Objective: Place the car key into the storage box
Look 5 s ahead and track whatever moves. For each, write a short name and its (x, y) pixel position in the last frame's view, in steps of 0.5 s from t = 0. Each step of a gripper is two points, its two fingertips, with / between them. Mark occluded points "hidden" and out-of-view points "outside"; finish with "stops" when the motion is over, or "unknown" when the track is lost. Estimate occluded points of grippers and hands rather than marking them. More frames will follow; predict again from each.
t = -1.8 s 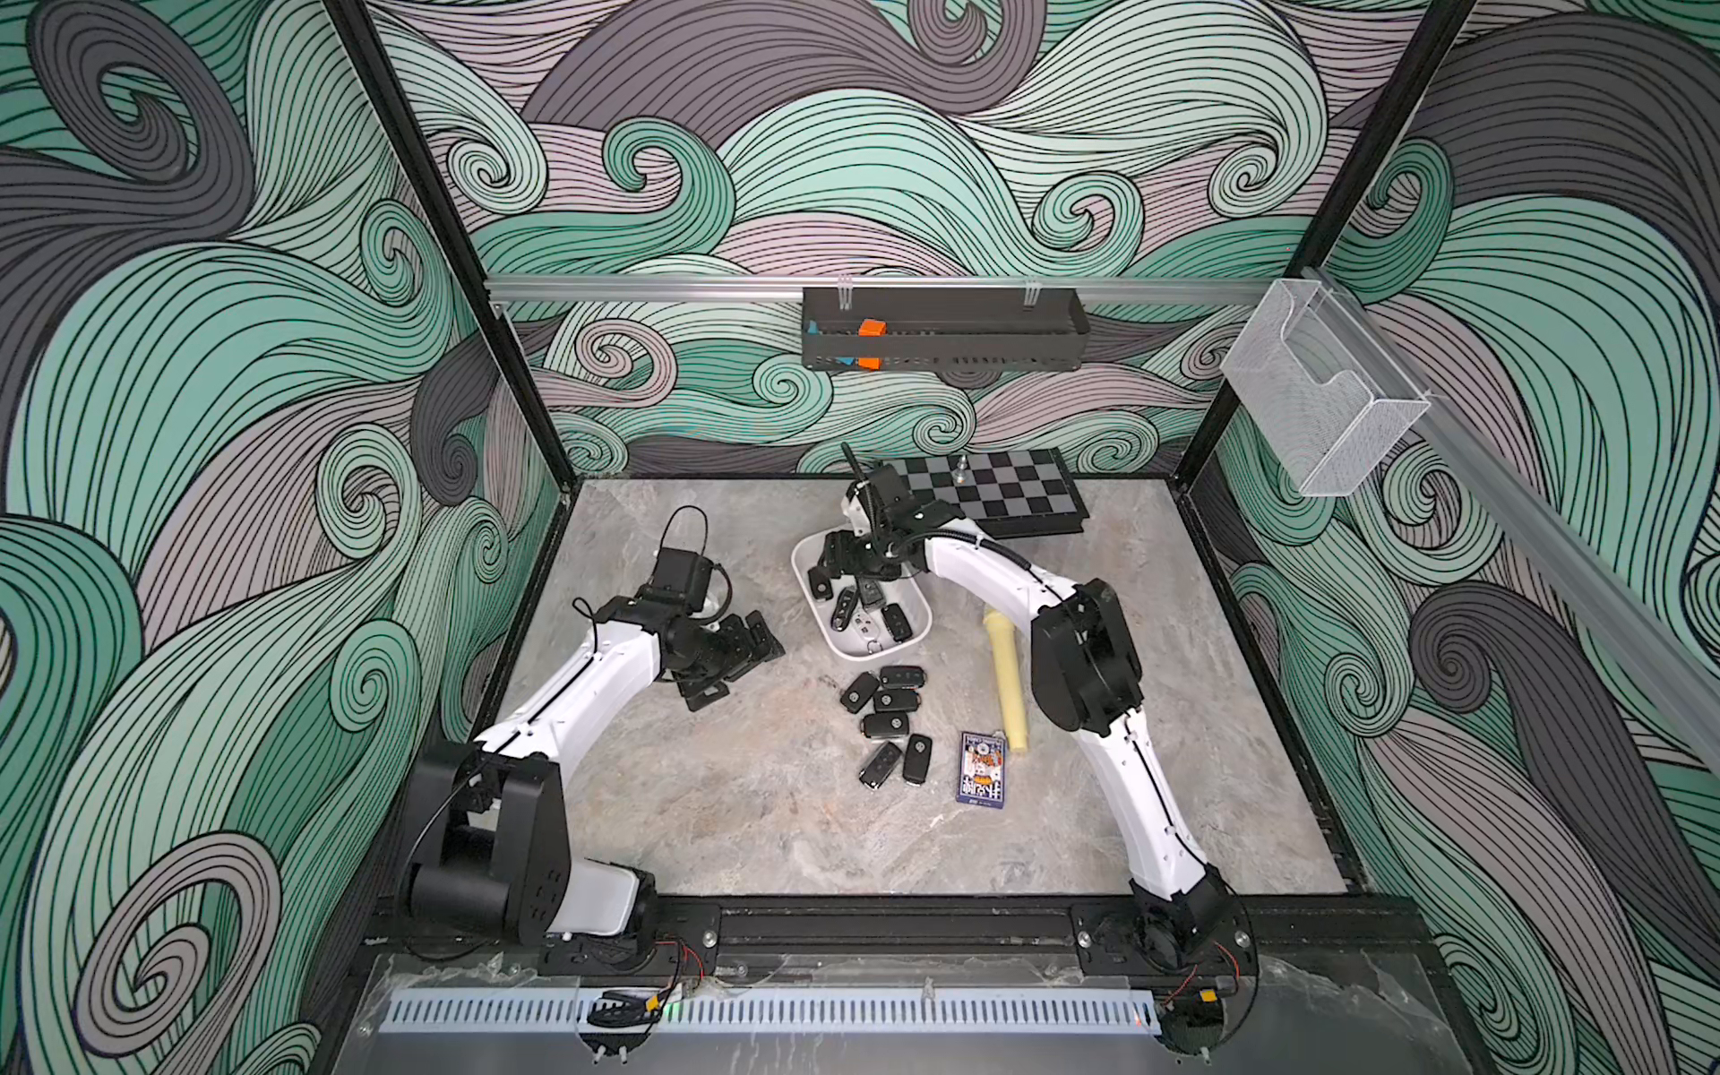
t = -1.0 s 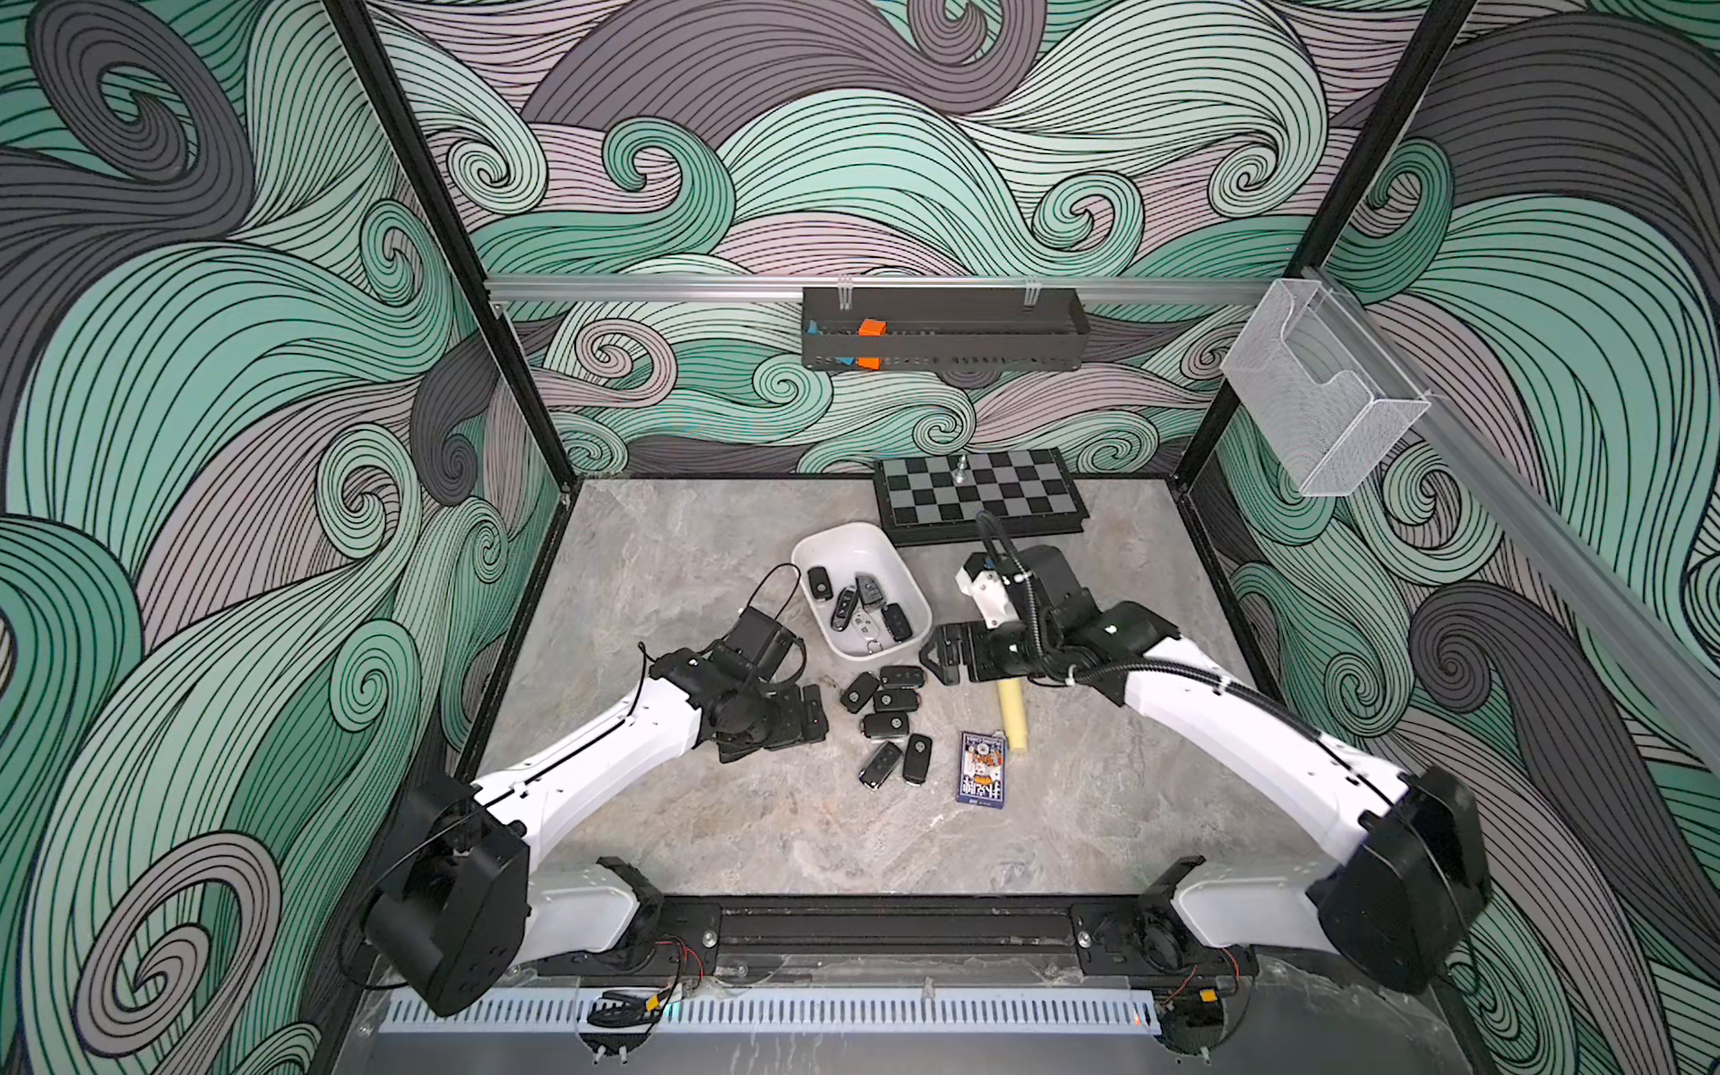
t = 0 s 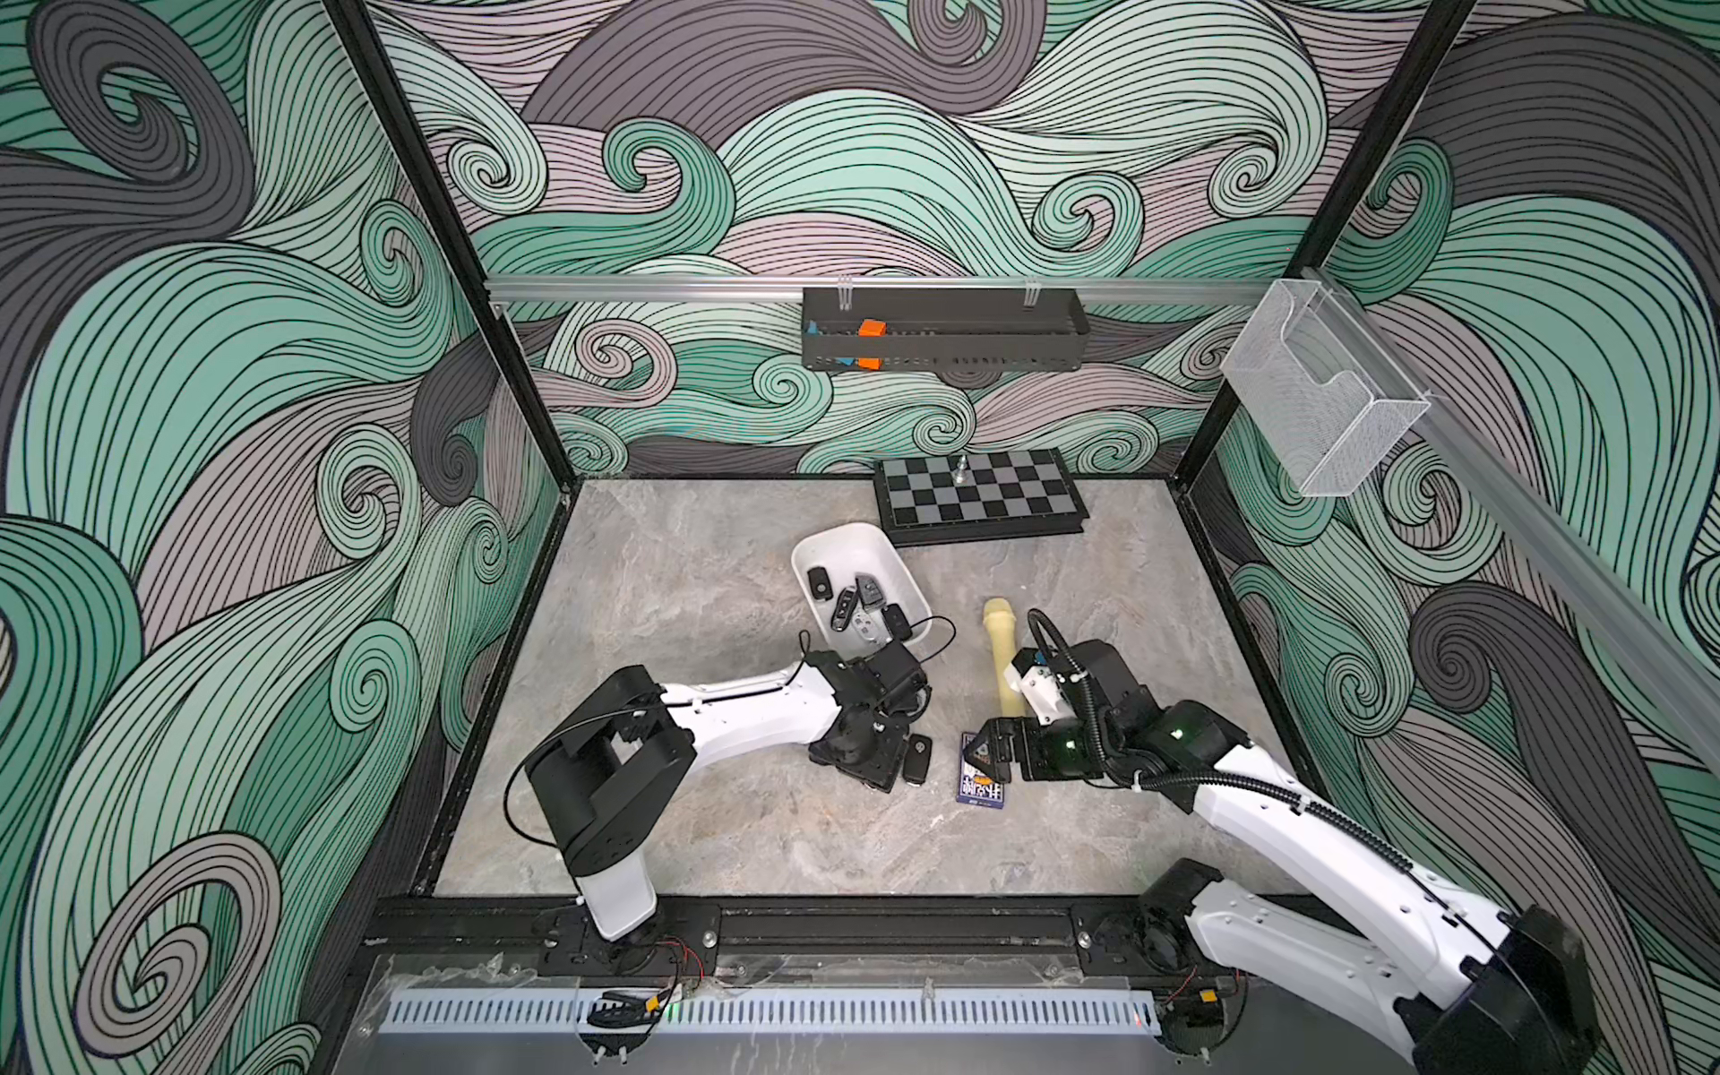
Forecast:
robot's left gripper: (845, 760)/(889, 778) (862, 765)/(897, 784) (867, 766)/(890, 780) (869, 767)/(891, 780) (893, 707)/(917, 718) (871, 609)/(895, 614) (845, 570)/(867, 569) (833, 573)/(853, 571) (833, 577)/(858, 574) (830, 573)/(865, 567) (785, 609)/(842, 595)
robot's right gripper: (965, 757)/(1022, 755) (966, 755)/(1023, 755) (967, 753)/(1024, 753) (971, 757)/(1027, 757) (973, 760)/(1032, 761) (974, 736)/(1037, 738) (969, 720)/(1033, 720) (970, 717)/(1035, 718) (971, 716)/(1036, 717) (965, 714)/(1028, 714) (923, 757)/(983, 742)

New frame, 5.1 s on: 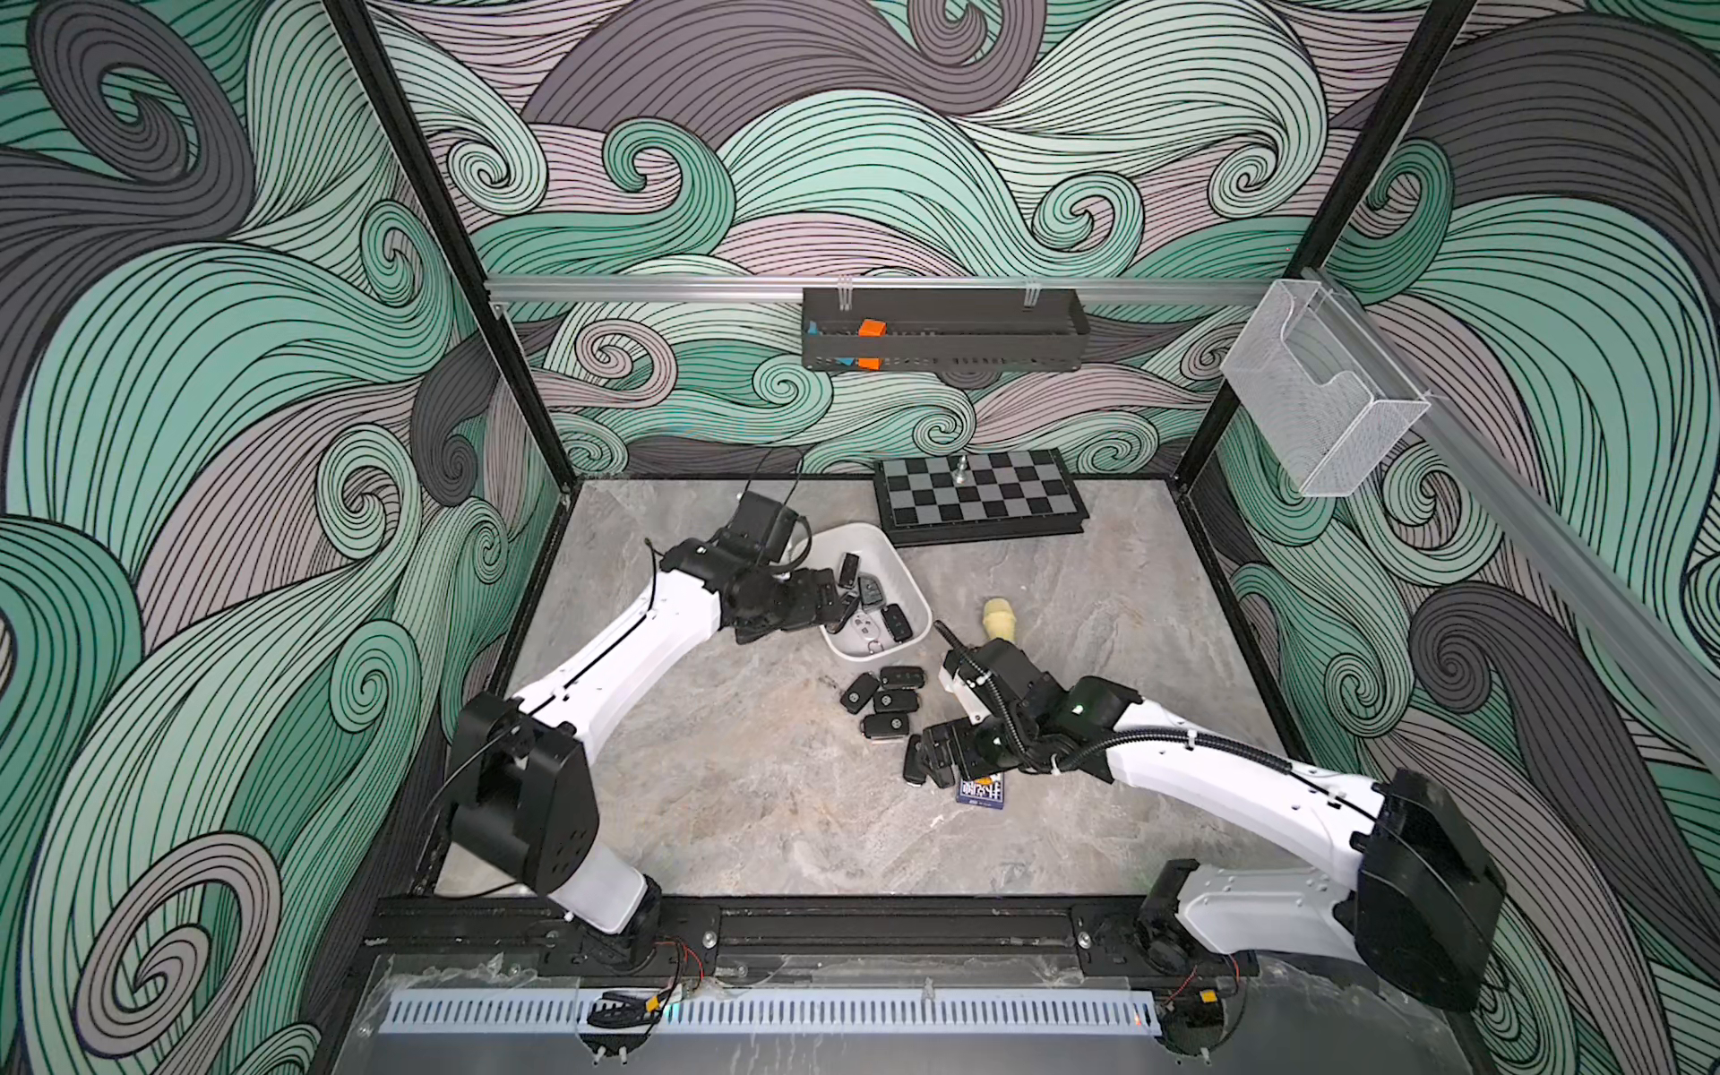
robot's left gripper: (777, 624)/(839, 608) (737, 731)/(800, 704) (731, 794)/(791, 759) (733, 792)/(792, 755) (727, 793)/(788, 760) (748, 738)/(809, 708) (747, 693)/(803, 658) (723, 686)/(776, 647) (718, 703)/(771, 663) stops
robot's right gripper: (919, 762)/(979, 746) (892, 784)/(948, 764) (897, 772)/(940, 759) (904, 762)/(926, 755) (903, 743)/(924, 735) (916, 677)/(938, 672) (876, 605)/(896, 600) (851, 569)/(869, 563) stops

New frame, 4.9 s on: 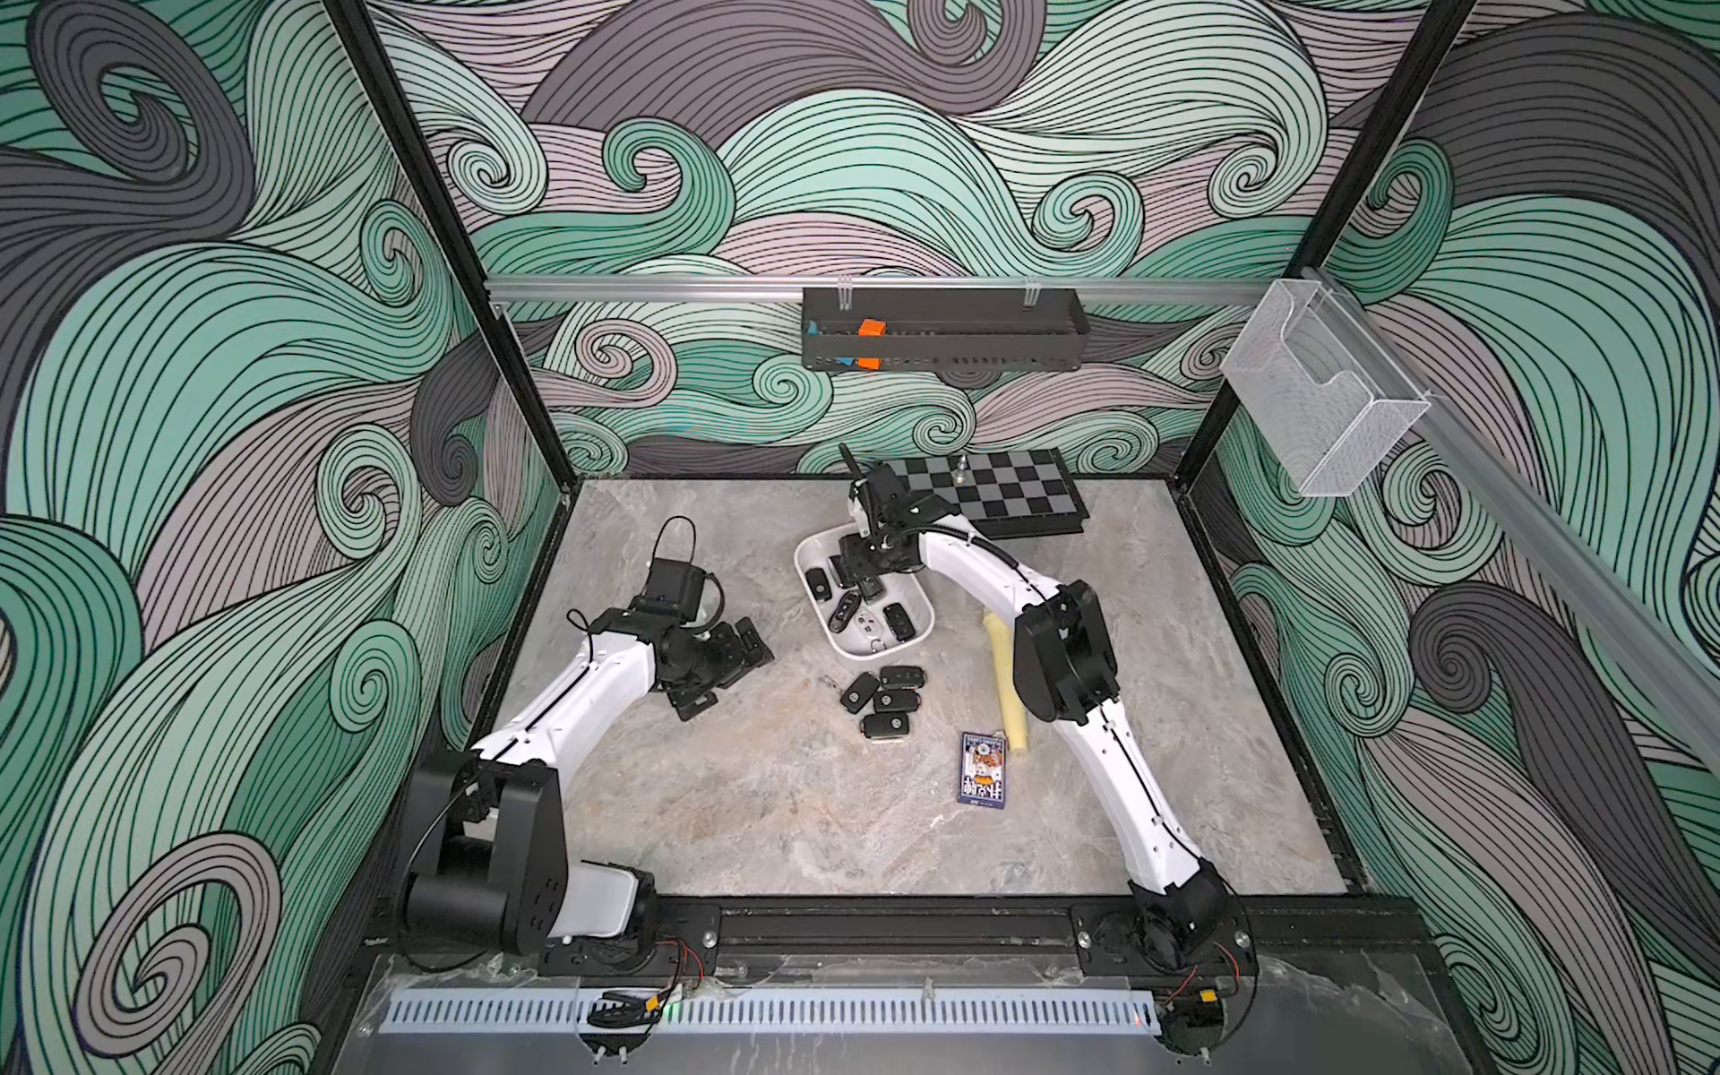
robot's left gripper: (718, 697)/(770, 658) (723, 739)/(772, 693) (727, 753)/(774, 705) (731, 756)/(779, 707) (729, 756)/(777, 707) (728, 758)/(776, 708) (728, 757)/(776, 707) (728, 757)/(776, 707) (728, 757)/(776, 707) (728, 758)/(776, 709) (736, 735)/(784, 689)
robot's right gripper: (845, 564)/(876, 558) (867, 574)/(902, 568) (919, 688)/(958, 677) (912, 759)/(954, 743) (881, 743)/(923, 725) (866, 739)/(906, 718) (862, 757)/(900, 732) (875, 748)/(907, 717) (876, 745)/(893, 723) (875, 751)/(889, 734) (879, 709)/(896, 694)

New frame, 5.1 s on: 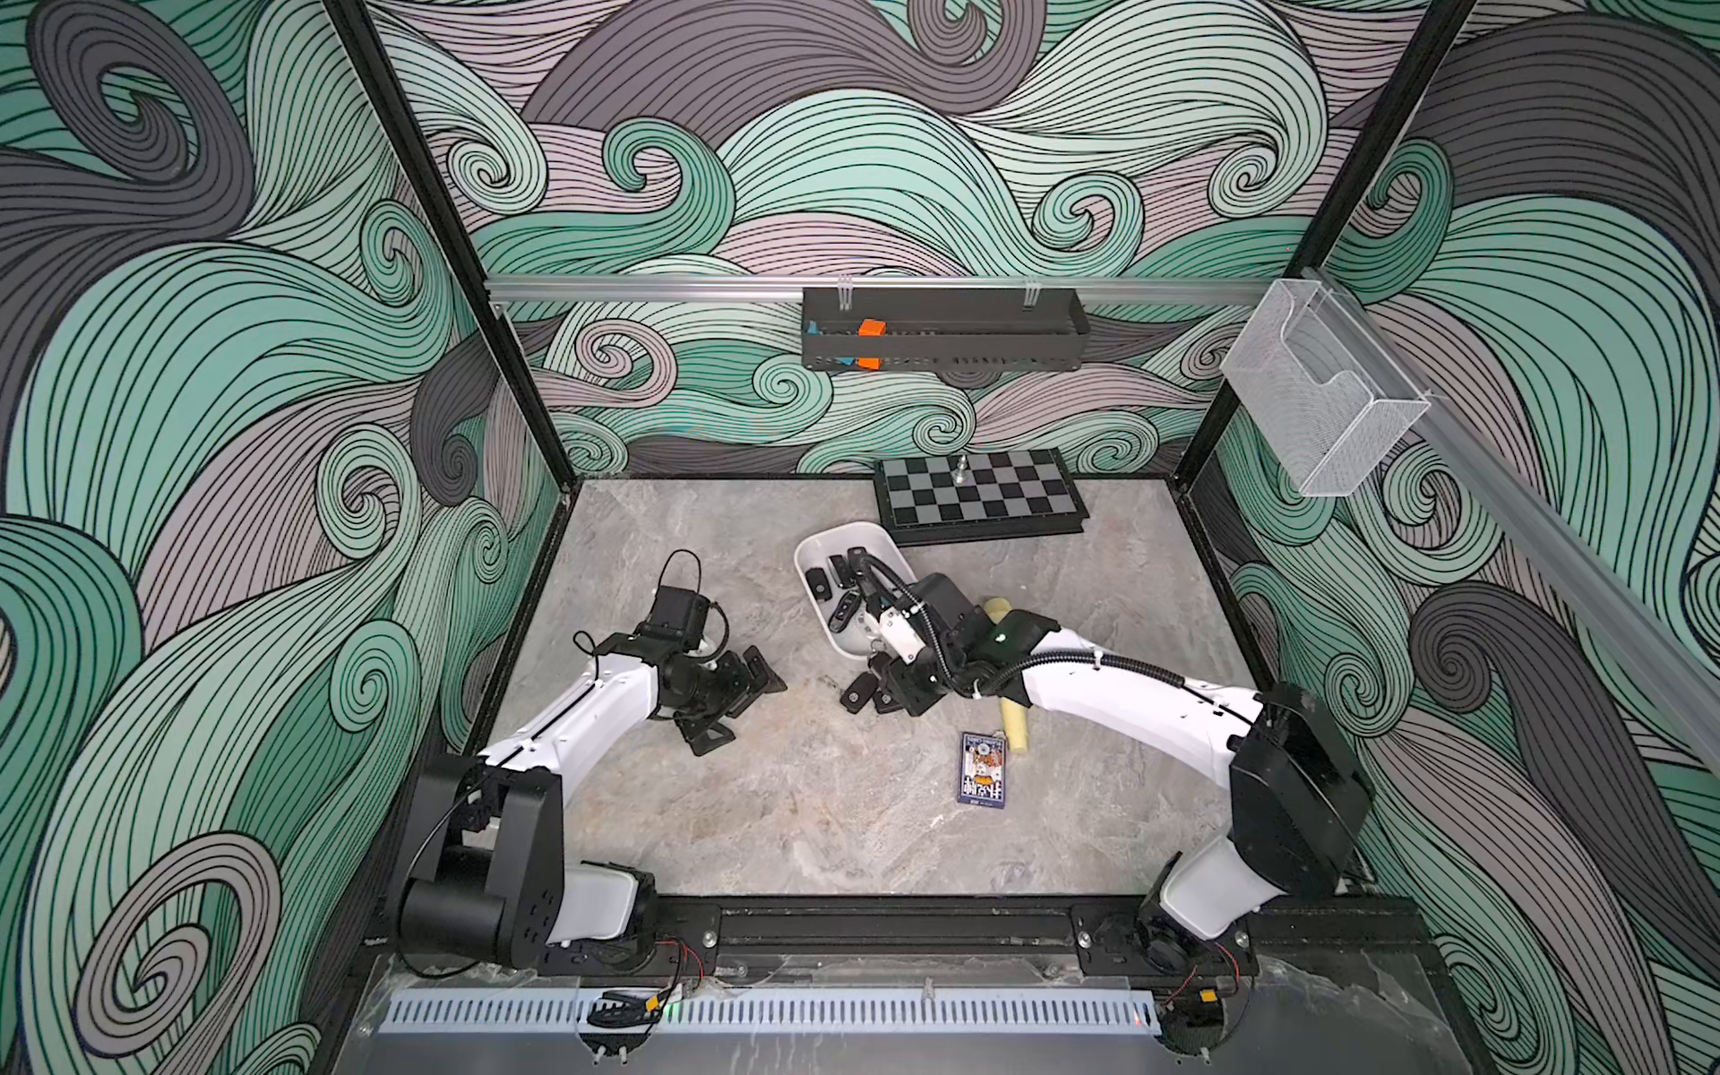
robot's left gripper: (736, 735)/(785, 689) (725, 725)/(777, 685) (704, 733)/(762, 696) (703, 735)/(761, 698) (713, 746)/(773, 713) (744, 756)/(806, 734) (788, 735)/(842, 727) (814, 726)/(865, 724) (823, 712)/(870, 712) (826, 702)/(872, 705) (833, 697)/(876, 701)
robot's right gripper: (884, 688)/(902, 674) (873, 610)/(892, 601) (872, 627)/(890, 618) (870, 625)/(897, 613) (874, 599)/(920, 581) (919, 684)/(977, 662) (938, 726)/(995, 717) stops

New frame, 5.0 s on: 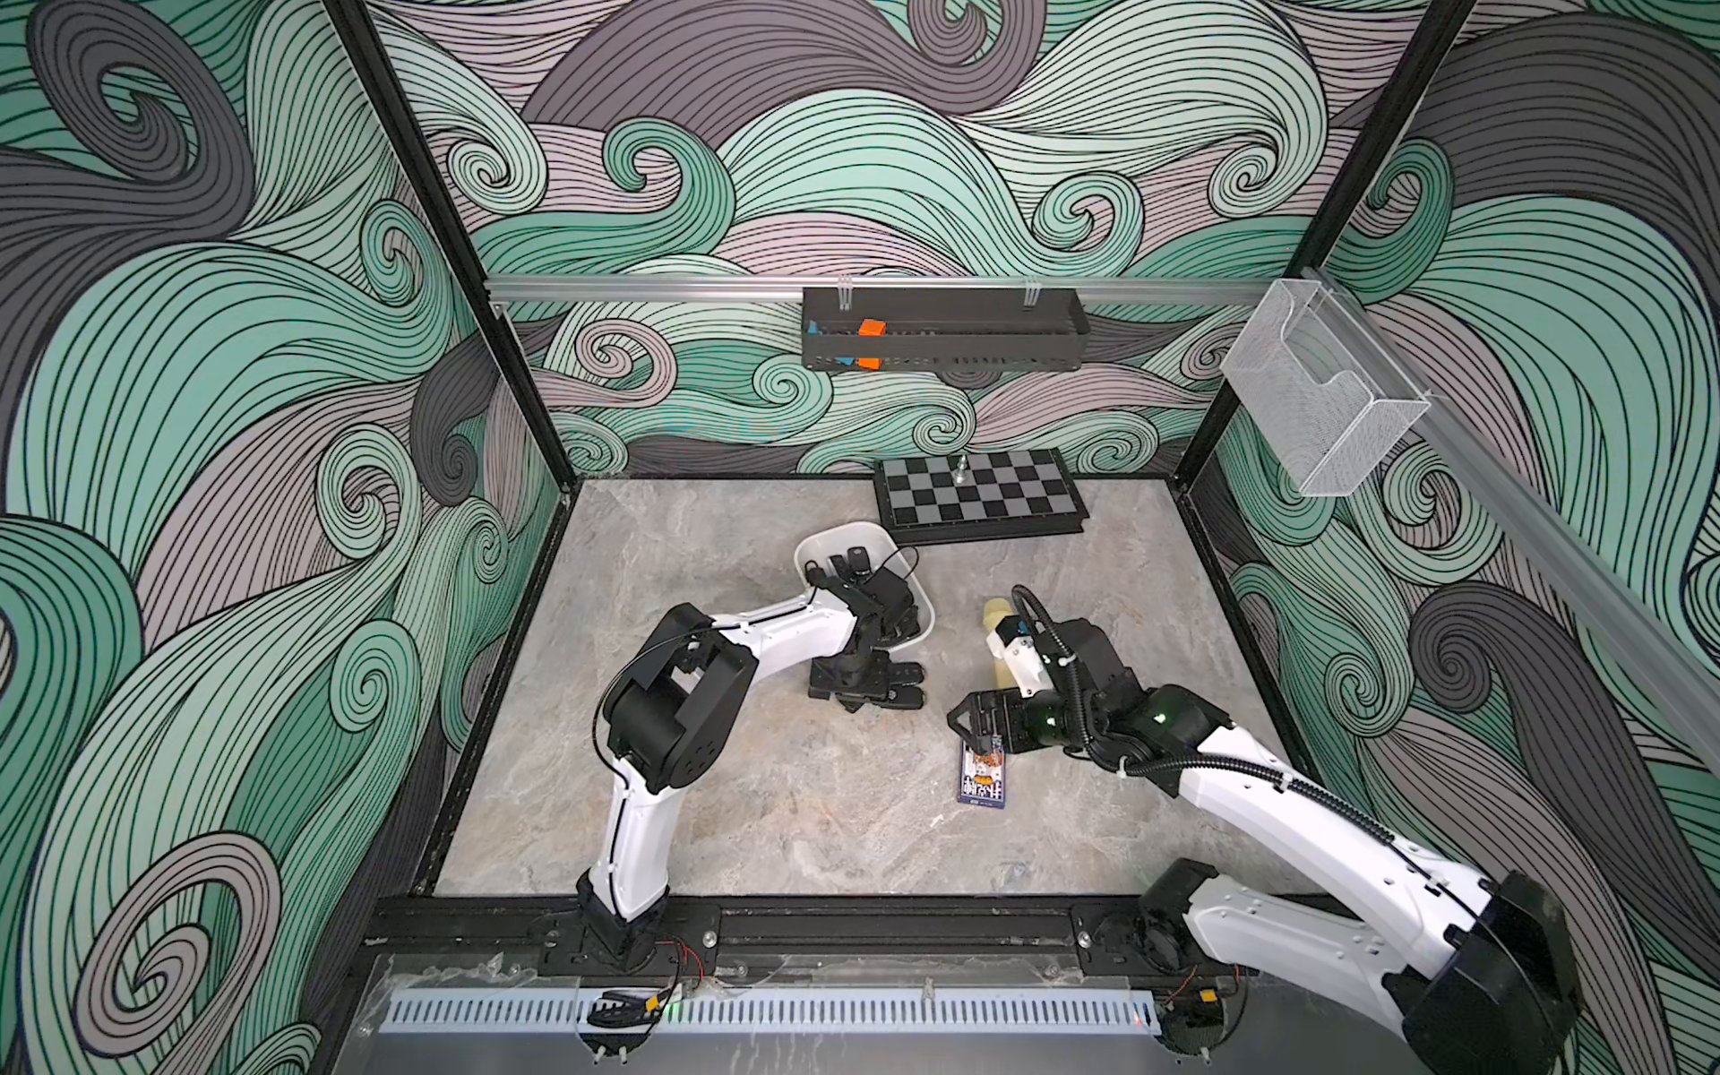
black car key: (857, 691) (857, 691) (855, 702) hidden hidden hidden (854, 620) stops
robot's left gripper: (833, 697)/(876, 701) (844, 693)/(875, 697) (846, 695)/(868, 698) (849, 693)/(872, 695) (880, 609)/(903, 609) (849, 609)/(870, 609) (847, 613)/(867, 613) (847, 591)/(891, 586) (796, 645)/(861, 632) (757, 706)/(818, 678) (733, 709)/(793, 675)
robot's right gripper: (949, 721)/(1006, 712) (954, 720)/(1011, 711) (955, 721)/(1013, 712) (956, 720)/(1014, 713) (961, 712)/(1020, 710) (966, 711)/(1026, 713) (970, 712)/(1031, 714) (961, 714)/(1023, 707) (936, 722)/(993, 708) (896, 708)/(948, 690) (874, 715)/(923, 691)

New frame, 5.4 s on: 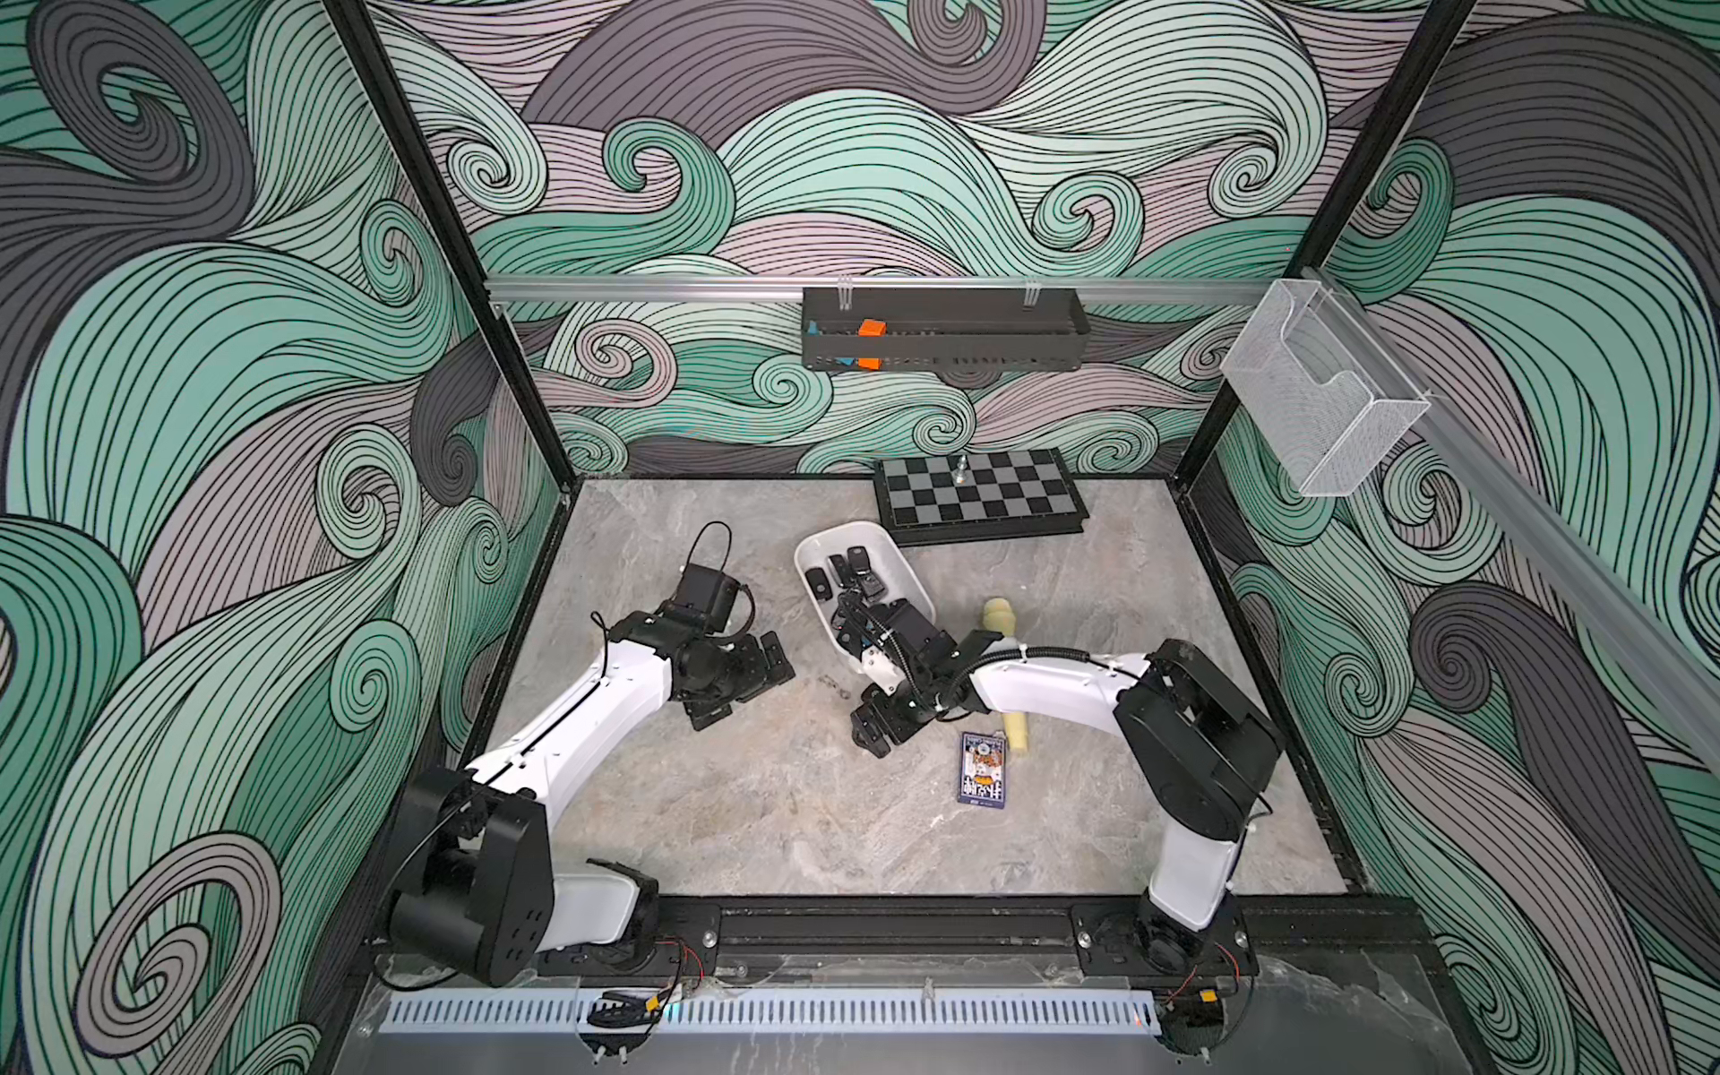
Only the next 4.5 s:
robot's right gripper: (857, 740)/(902, 707) (872, 728)/(906, 699) (880, 713)/(896, 700) (897, 721)/(915, 709) (877, 652)/(896, 642) (872, 612)/(891, 605) (875, 622)/(894, 615) (866, 609)/(902, 594) (894, 645)/(950, 620) (904, 690)/(957, 663)

